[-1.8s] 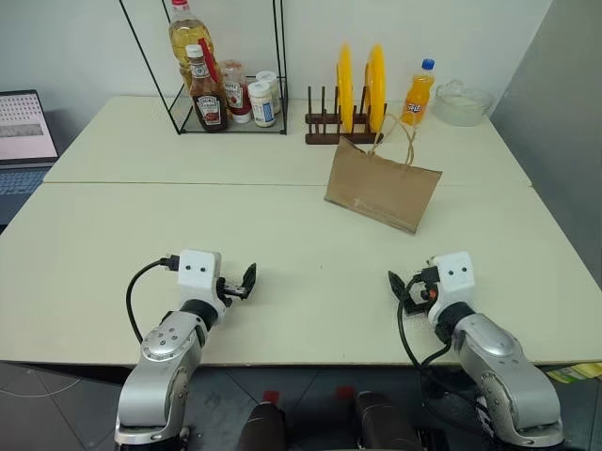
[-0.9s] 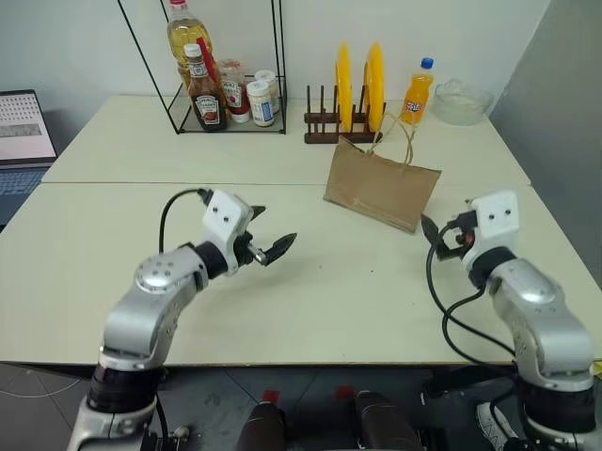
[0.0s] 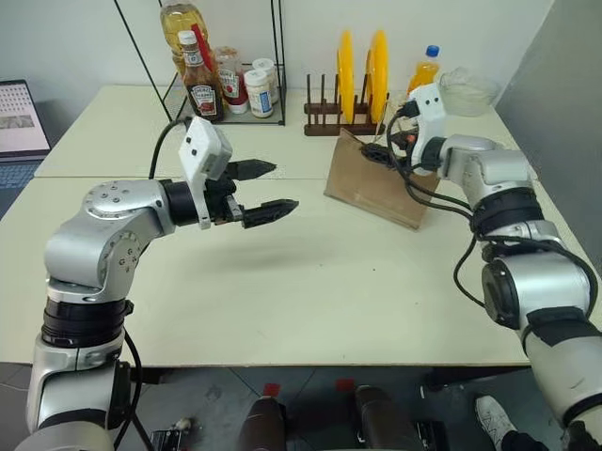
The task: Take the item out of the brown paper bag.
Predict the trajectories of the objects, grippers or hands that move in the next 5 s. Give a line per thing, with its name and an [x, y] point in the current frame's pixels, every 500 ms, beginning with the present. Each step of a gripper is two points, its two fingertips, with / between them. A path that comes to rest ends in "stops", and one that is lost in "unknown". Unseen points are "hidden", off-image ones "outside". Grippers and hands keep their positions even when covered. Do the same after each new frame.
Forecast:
brown paper bag: [382, 182] [382, 182] [346, 188] [309, 194] [278, 204] [281, 202] [283, 200] [284, 203] [280, 213] [280, 240] [279, 262]
left gripper: [299, 202]/[277, 166] [293, 198]/[267, 163] [271, 200]/[240, 167] [249, 201]/[213, 171] [229, 205]/[189, 177] [228, 178]/[190, 150] [228, 151]/[191, 122] [237, 154]/[211, 124] [265, 199]/[254, 168] [262, 247]/[264, 206] [253, 298]/[270, 247]
right gripper: [360, 148]/[388, 136] [357, 141]/[365, 137] [319, 149]/[325, 145] [281, 156]/[284, 153] [248, 169]/[250, 165] [280, 190]/[293, 177] [311, 210]/[335, 188] [338, 222]/[369, 196] [357, 217]/[391, 197] [361, 217]/[394, 196] [363, 221]/[393, 198]

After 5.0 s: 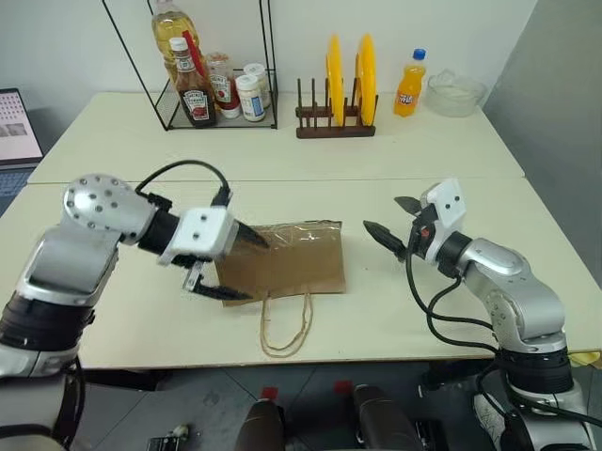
brown paper bag: [279, 262] [279, 262] [279, 261] [278, 250] [277, 245] [280, 241] [296, 222] [302, 218] [296, 232] [301, 228] [315, 211]
left gripper: [253, 298]/[270, 247] [278, 311]/[288, 271] [292, 290]/[296, 275] [289, 256]/[291, 253] [290, 251]/[291, 247] [290, 235]/[290, 232] [293, 197]/[294, 194] [300, 190]/[301, 186] [307, 207]/[308, 203] [315, 197]/[316, 193] [317, 167]/[318, 164]
right gripper: [363, 221]/[393, 198] [361, 259]/[383, 226] [360, 308]/[366, 264] [335, 321]/[328, 286] [306, 312]/[300, 293] [297, 300]/[295, 293] [300, 297]/[300, 294] [300, 302]/[300, 299] [300, 308]/[300, 305] [302, 310]/[301, 307] [305, 306]/[304, 303]

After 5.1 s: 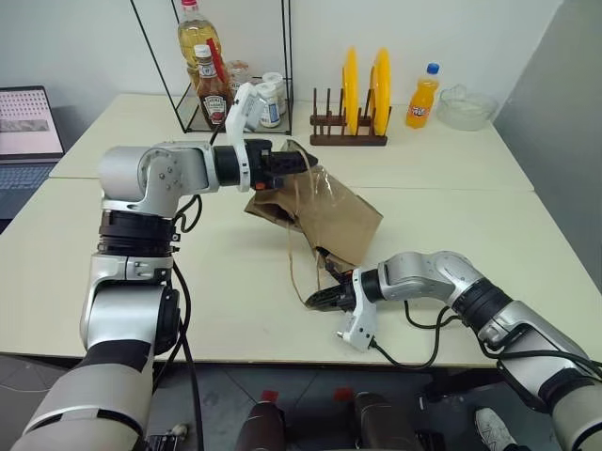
brown paper bag: [318, 209] [306, 214] [306, 225] [306, 237] [303, 234] [301, 231] [304, 235] [309, 242] [314, 237] [307, 226] [306, 220]
cola bottle with red cap: hidden [319, 229] [319, 233] [320, 237] [316, 236] [315, 234] [316, 237] [318, 242] [321, 236] [317, 223] [334, 178]
left gripper: [317, 163]/[318, 159] [314, 116]/[315, 114] [314, 137]/[315, 134] [314, 158]/[315, 155] [312, 154]/[312, 150] [312, 145]/[312, 141] [314, 144]/[314, 140] [318, 145]/[318, 141] [313, 140]/[313, 137] [302, 137]/[302, 133] [300, 135]/[300, 132]
right gripper: [306, 305]/[305, 303] [313, 306]/[312, 303] [340, 322]/[336, 296] [367, 338]/[359, 288] [331, 299]/[328, 269] [281, 257]/[278, 248] [286, 244]/[286, 232] [299, 253]/[302, 229] [307, 248]/[311, 222] [310, 241]/[318, 209] [319, 204]/[347, 163]

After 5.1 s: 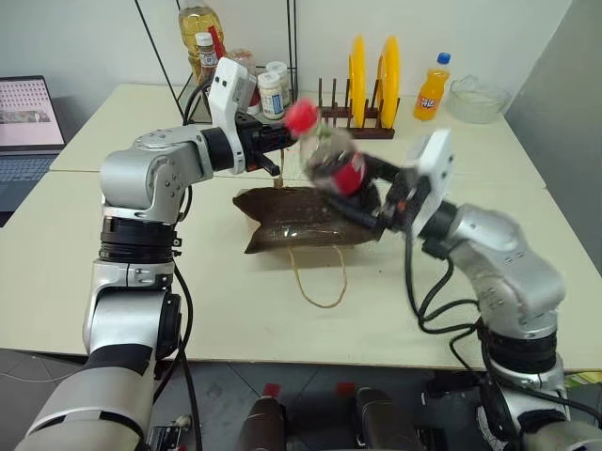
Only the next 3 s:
brown paper bag: [307, 219] [307, 215] [301, 218] [302, 212] [302, 200] [301, 191] [302, 194]
cola bottle with red cap: [339, 167] [466, 166] [445, 234] stops
left gripper: [300, 135]/[300, 132] [300, 134]/[300, 131] [302, 139]/[302, 135] [294, 133]/[294, 129] [269, 126]/[239, 112] [233, 162]/[195, 147] [210, 219]/[169, 205]
right gripper: [321, 195]/[354, 152] [450, 184]/[477, 154] [441, 249]/[452, 220] [435, 245]/[447, 199] [391, 226]/[420, 196] [381, 235]/[416, 211] [374, 248]/[414, 229]

